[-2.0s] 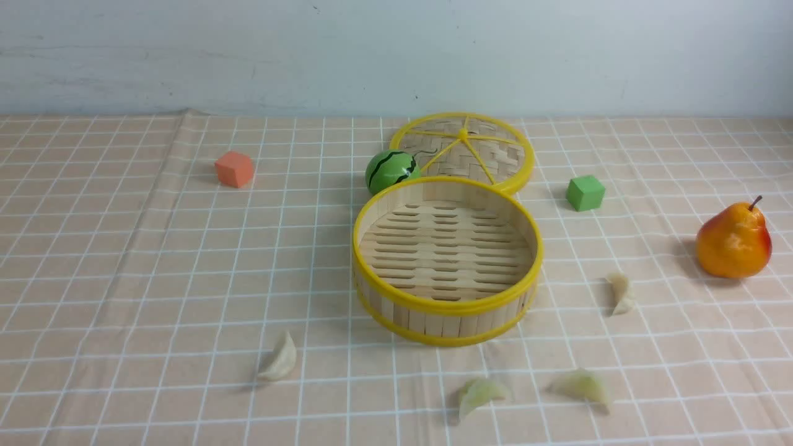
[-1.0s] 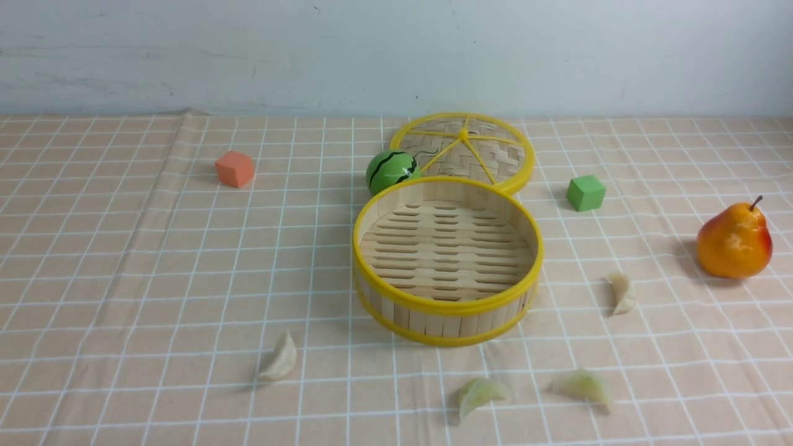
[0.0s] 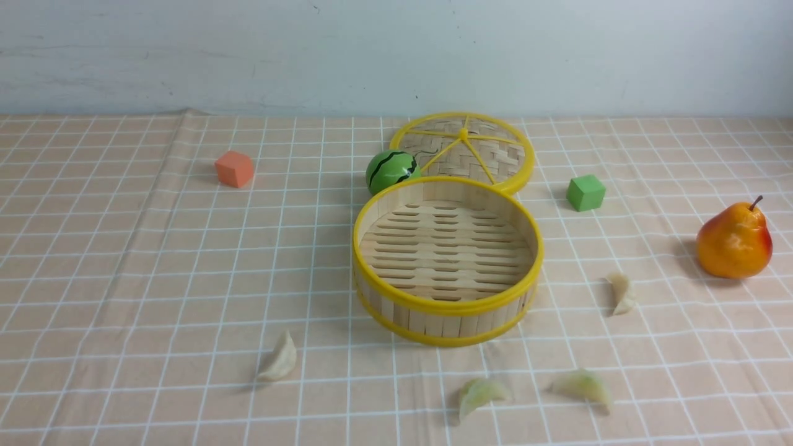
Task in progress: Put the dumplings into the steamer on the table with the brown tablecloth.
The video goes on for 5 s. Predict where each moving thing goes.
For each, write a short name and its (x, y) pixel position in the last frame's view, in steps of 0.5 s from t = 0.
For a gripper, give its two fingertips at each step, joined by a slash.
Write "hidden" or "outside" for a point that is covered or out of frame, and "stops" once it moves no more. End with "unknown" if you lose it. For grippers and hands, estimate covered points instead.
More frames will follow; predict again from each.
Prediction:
white dumpling: (280, 359) (280, 359) (280, 359) (280, 359) (280, 359) (280, 359) (274, 349) (387, 279) (457, 237) (461, 239) hidden
robot's left gripper: outside outside/(24, 426) outside (39, 369)/(39, 369) (216, 345)/(241, 354) (260, 350)/(309, 369) (272, 350)/(296, 359) (435, 238)/(461, 245) (458, 239)/(481, 242) (436, 220)/(489, 224) (505, 334)/(546, 379)
robot's right gripper: outside outside outside (770, 348)/(770, 348) outside outside outside outside outside outside outside

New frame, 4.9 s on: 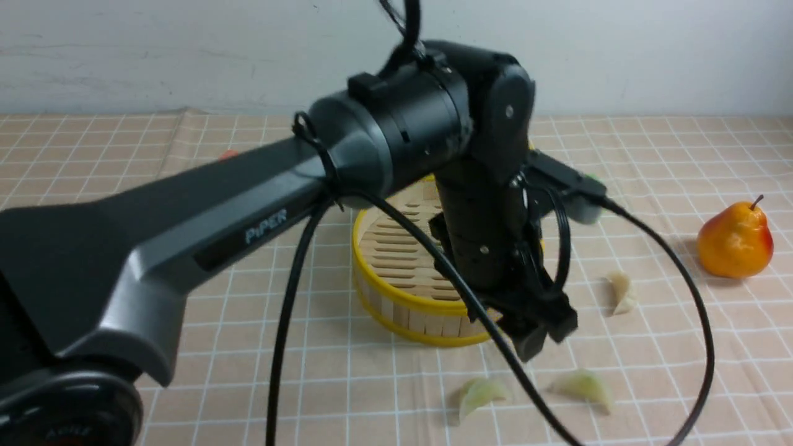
pale green dumpling: (481, 395) (481, 395) (491, 393) (443, 324) (395, 255) (386, 245) stops
pale green dumpling: (584, 388) (584, 388) (584, 388) (584, 388) (584, 388) (584, 388) (584, 388) (588, 389) (582, 358) (475, 279) (432, 270)
robot's left gripper: (494, 313)/(539, 351) (488, 382)/(522, 428) (494, 388)/(510, 404) (431, 202)/(450, 209) (381, 227)/(399, 230) (368, 214)/(410, 220) outside (182, 112)/(182, 112) outside outside outside
robot's right gripper: outside outside outside outside outside (776, 410)/(789, 400) (653, 335)/(664, 327) (566, 378)/(604, 339) (581, 379)/(594, 364) (447, 257)/(464, 245) (410, 282)/(440, 263)

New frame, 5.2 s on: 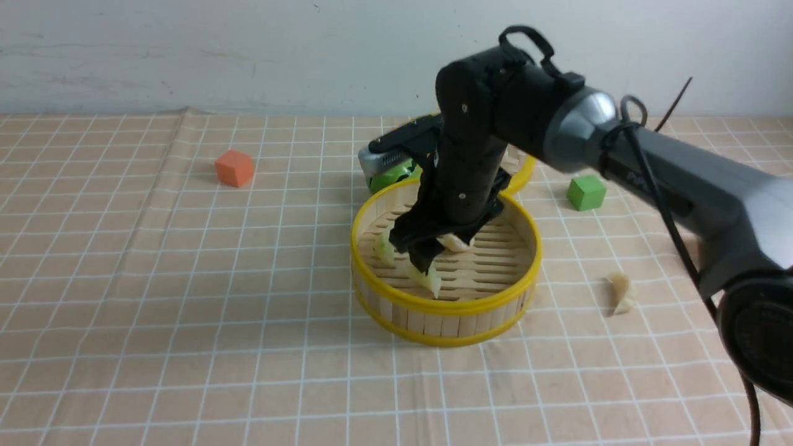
cream dumpling: (621, 292) (620, 292) (619, 292) (597, 279) (507, 233) (481, 271) (476, 269) stops
robot's left gripper: outside outside outside outside outside outside (47, 406)/(49, 407) (67, 438)/(70, 440) (66, 445)/outside stops
robot's right gripper: (419, 263)/(460, 237) (555, 248)/(606, 225) (599, 291)/(651, 285) (609, 293)/(627, 291) (484, 235)/(501, 227) (467, 278)/(497, 264) (490, 185)/(526, 170) (556, 167)/(571, 158) (663, 287)/(678, 274) (718, 324)/(720, 322) outside

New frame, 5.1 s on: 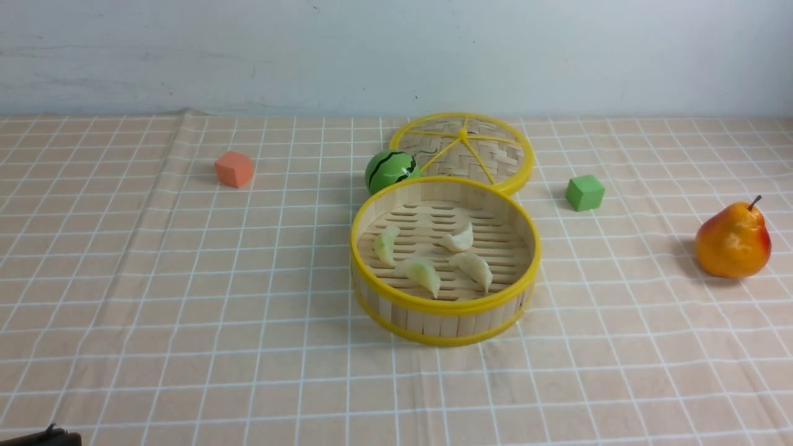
robot's left gripper: outside outside outside outside outside (16, 400)/(16, 400) outside outside stops

